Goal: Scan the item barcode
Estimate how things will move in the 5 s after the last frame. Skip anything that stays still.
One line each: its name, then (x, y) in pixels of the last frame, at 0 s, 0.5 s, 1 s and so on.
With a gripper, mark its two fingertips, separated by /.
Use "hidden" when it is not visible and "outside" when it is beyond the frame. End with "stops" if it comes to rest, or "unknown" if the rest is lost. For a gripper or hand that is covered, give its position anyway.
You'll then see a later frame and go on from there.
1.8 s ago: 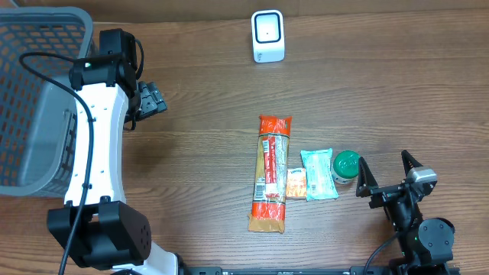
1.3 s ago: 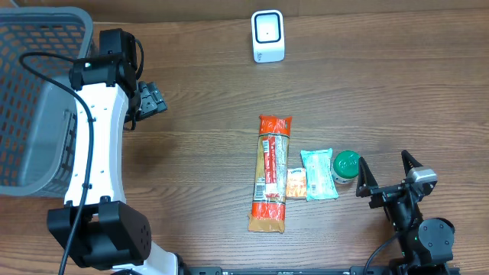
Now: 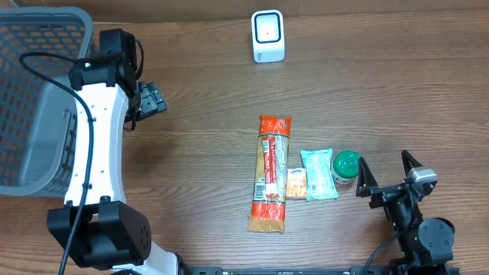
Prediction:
robot's right gripper: (361, 159)/(401, 152) (361, 159)/(401, 152) (361, 159)/(401, 152) (361, 159)/(401, 152) (361, 159)/(401, 152) (361, 158)/(401, 150) (359, 162)/(396, 151) (380, 144)/(423, 139) (338, 110)/(353, 113) (294, 148)/(305, 147) (274, 172)/(286, 171)

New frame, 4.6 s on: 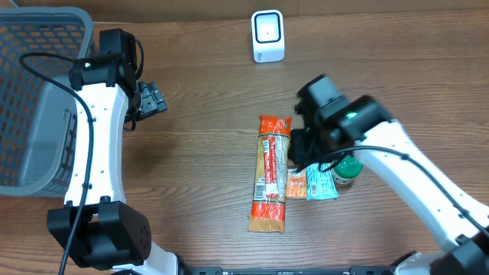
thin red stick packet: (270, 165) (270, 165) (270, 165) (270, 165) hidden hidden hidden (267, 141) (254, 151) (252, 128) (261, 80)
robot's right gripper: (291, 157)/(303, 157) (272, 175)/(284, 174) (271, 183)/(281, 182) (270, 183)/(280, 182) (271, 186)/(282, 186) (272, 185)/(282, 185) (274, 184)/(279, 184) (281, 173)/(281, 173) (267, 167)/(267, 167) (270, 171)/(270, 171) (284, 104)/(284, 104)

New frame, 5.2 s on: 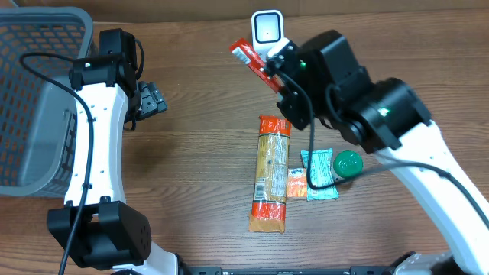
thin red stick packet: (258, 67) (267, 51) (277, 35) (286, 18) (282, 28) (285, 38) (287, 40) (294, 22) (328, 26) (380, 90) (393, 146)
robot's right gripper: (284, 89)/(284, 89) (279, 49)/(279, 49) (286, 36)/(286, 36) (300, 29)/(300, 29) (297, 40)/(297, 40) (299, 46)/(299, 46) (300, 52)/(300, 52) (299, 43)/(299, 43) (353, 54)/(353, 54) (397, 126)/(397, 126) (386, 153)/(409, 154)

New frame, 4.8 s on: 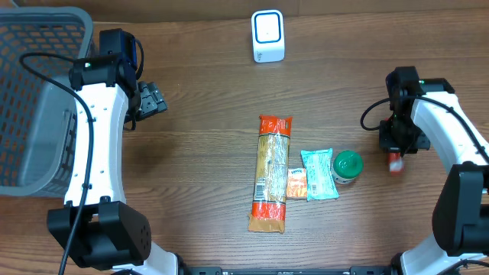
small jar with green lid: (346, 167) (346, 167) (346, 167) (346, 167) (347, 169) (348, 171) (351, 162) (348, 160) (353, 156) stops
robot's right gripper: (396, 152)/(400, 152) (374, 151)/(397, 155) (361, 127)/(394, 147) (341, 141)/(373, 161) (335, 153)/(366, 172) (341, 161)/(363, 175) (342, 154)/(370, 161) (339, 156)/(363, 163) (339, 152)/(377, 158) (344, 147)/(371, 160) (346, 148)/(369, 158)

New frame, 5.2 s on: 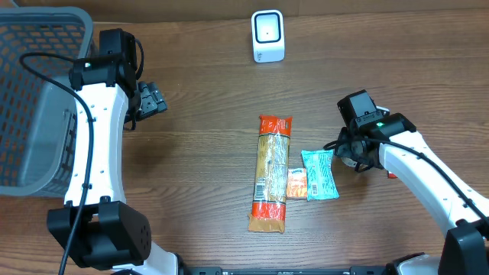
small jar with green lid: (353, 154) (353, 154) (353, 153) (353, 153) (353, 152) (353, 153) (353, 153) (354, 154) (353, 154) (352, 151) (342, 120)
robot's right gripper: (345, 149)/(370, 156) (338, 151)/(377, 154) (345, 149)/(369, 154) (340, 143)/(377, 151) (341, 142)/(373, 148) (340, 146)/(372, 152) (340, 145)/(371, 149) (339, 143)/(370, 147) (338, 141)/(369, 145) (341, 142)/(365, 145) (341, 140)/(366, 141)

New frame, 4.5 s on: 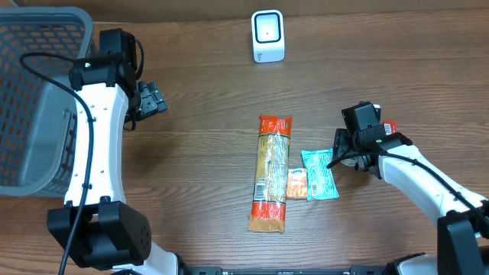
small jar with green lid: (353, 154) (343, 122) (333, 91) (326, 70) hidden hidden (266, 2) (267, 4) (272, 4) (277, 3) hidden
robot's right gripper: (341, 142)/(366, 145) (342, 143)/(367, 144) (333, 78)/(362, 76) (294, 59)/(317, 57) (262, 17)/(283, 15) outside outside outside outside outside outside

